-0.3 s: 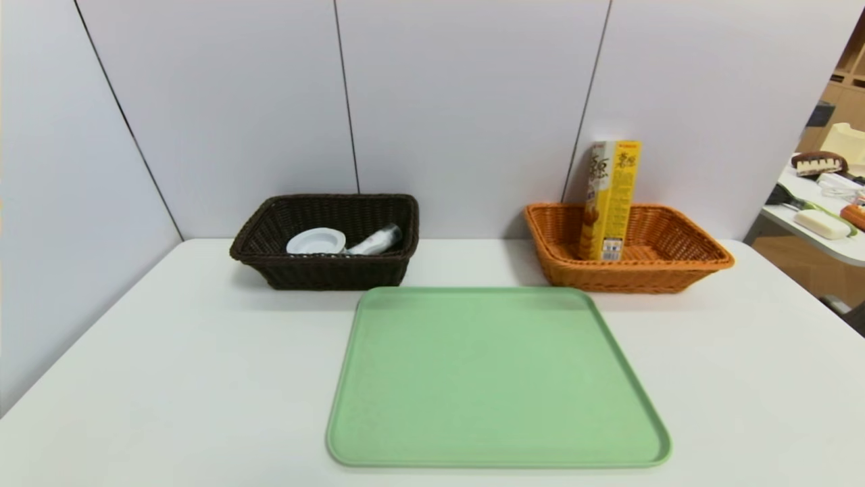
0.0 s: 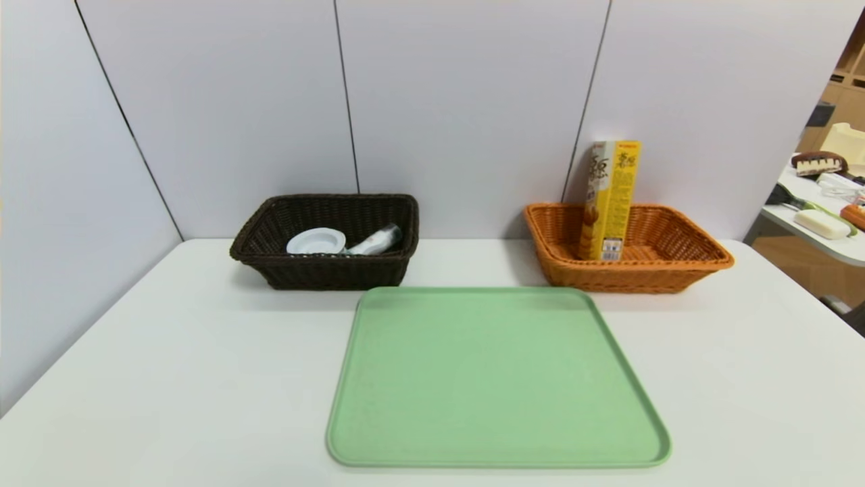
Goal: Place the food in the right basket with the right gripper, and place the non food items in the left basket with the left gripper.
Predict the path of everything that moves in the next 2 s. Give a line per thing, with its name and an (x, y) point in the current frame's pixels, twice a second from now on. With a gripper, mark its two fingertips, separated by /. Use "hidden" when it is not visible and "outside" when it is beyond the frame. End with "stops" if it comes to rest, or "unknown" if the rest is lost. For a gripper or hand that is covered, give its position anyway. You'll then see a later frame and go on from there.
robot's right gripper: outside/(387, 134) outside stops

